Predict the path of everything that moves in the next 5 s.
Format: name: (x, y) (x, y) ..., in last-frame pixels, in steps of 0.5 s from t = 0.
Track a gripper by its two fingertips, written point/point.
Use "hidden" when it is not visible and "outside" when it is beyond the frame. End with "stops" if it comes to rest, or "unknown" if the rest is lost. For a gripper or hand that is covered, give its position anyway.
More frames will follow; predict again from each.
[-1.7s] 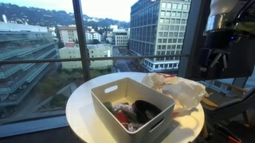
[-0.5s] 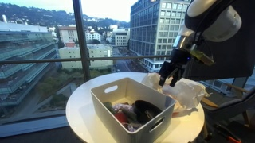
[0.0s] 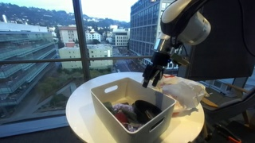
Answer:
black bowl: (147, 113) (147, 113) (147, 113) (147, 113) (147, 112) (143, 106) (138, 93) (133, 77) (140, 65) (155, 60) (173, 69)
red plush vegetable with green leaves: (120, 117) (120, 117) (120, 117) (121, 117) (122, 116) (124, 115) (126, 113) stops
purple patterned cloth: (127, 116) (127, 116) (127, 116) (128, 116) (129, 115) (131, 114) (134, 112) stops
gripper: (154, 86)/(145, 87) (142, 96)/(134, 100) (142, 104)/(133, 111) (140, 113)/(133, 120) (137, 116)/(135, 119) (135, 111)/(134, 112) (129, 97)/(128, 98) (123, 81)/(122, 81) (130, 63)/(129, 64) (145, 60)/(144, 60) (164, 72)/(163, 72)

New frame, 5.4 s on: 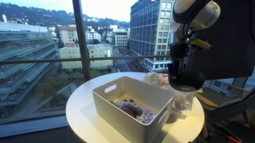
black bowl: (187, 81) (189, 93) (186, 97) (184, 95) (175, 91) (172, 92) (172, 96) (173, 99) stops
red plush vegetable with green leaves: (127, 112) (124, 112) (124, 112) (124, 112) (126, 113) (122, 114) stops
purple patterned cloth: (135, 112) (132, 112) (132, 112) (132, 112) (133, 112) (130, 113) stops
white plastic bin: (133, 108) (132, 109) (132, 109) (131, 108) (129, 109) stops
gripper: (178, 83)/(176, 84) (181, 97)/(180, 97) (179, 101)/(178, 102) (178, 102)/(177, 102) (171, 96)/(170, 97) (168, 98)/(168, 99) (169, 99)/(169, 102) (169, 89)/(167, 96) (163, 74)/(160, 80) (148, 80)/(141, 83) (130, 92)/(125, 97)

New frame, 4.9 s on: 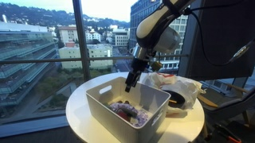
red plush vegetable with green leaves: (122, 114) (122, 114) (122, 115) (121, 115) (122, 110) (125, 95) (130, 80) (148, 75) (165, 71) (179, 75) (182, 91)
gripper: (133, 87)/(128, 92) (123, 104)/(119, 113) (126, 117)/(124, 128) (125, 122)/(124, 128) (126, 116)/(126, 118) (129, 95)/(129, 97) (130, 77)/(129, 79) (143, 63)/(143, 64) (166, 62)/(165, 63) (186, 75)/(185, 76) (186, 95)/(184, 97)

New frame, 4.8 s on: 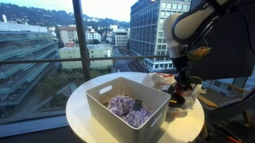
red plush vegetable with green leaves: (184, 87) (179, 97) (176, 99) (175, 99) (173, 98) (173, 95) stops
gripper: (188, 88)/(187, 89) (182, 100)/(181, 102) (178, 98)/(177, 100) (177, 99)/(175, 101) (173, 97)/(172, 99) (172, 87)/(168, 94) (171, 78)/(164, 86) (155, 66)/(147, 73) (133, 73)/(124, 78) (121, 91)/(114, 99) (132, 89)/(127, 97)

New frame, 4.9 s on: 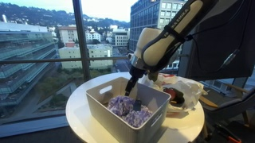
purple patterned cloth: (129, 111) (129, 111) (129, 111) (129, 112) (129, 112) (128, 108) (128, 91) (132, 68) (146, 43) (160, 33) (174, 28)
gripper: (132, 87)/(127, 95) (129, 98)/(125, 107) (131, 104)/(129, 114) (128, 110)/(127, 118) (126, 111)/(126, 113) (125, 100)/(125, 101) (129, 70)/(129, 70) (136, 42)/(136, 42) (149, 20)/(149, 20) (166, 5)/(165, 6) outside

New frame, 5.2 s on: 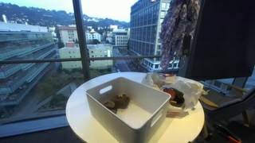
purple patterned cloth: (179, 26) (184, 42) (184, 59) (185, 76) (182, 76) (178, 76) (177, 83) (178, 92) (179, 96) (177, 96) (174, 95)
gripper: outside (189, 11)/(188, 12) (190, 32)/(190, 33) (191, 52)/(191, 53) (186, 54)/(186, 54) (181, 51)/(180, 52) (179, 64)/(178, 65) (181, 80)/(181, 80) (180, 89)/(179, 90) (177, 85)/(177, 86) (171, 89)/(171, 90)

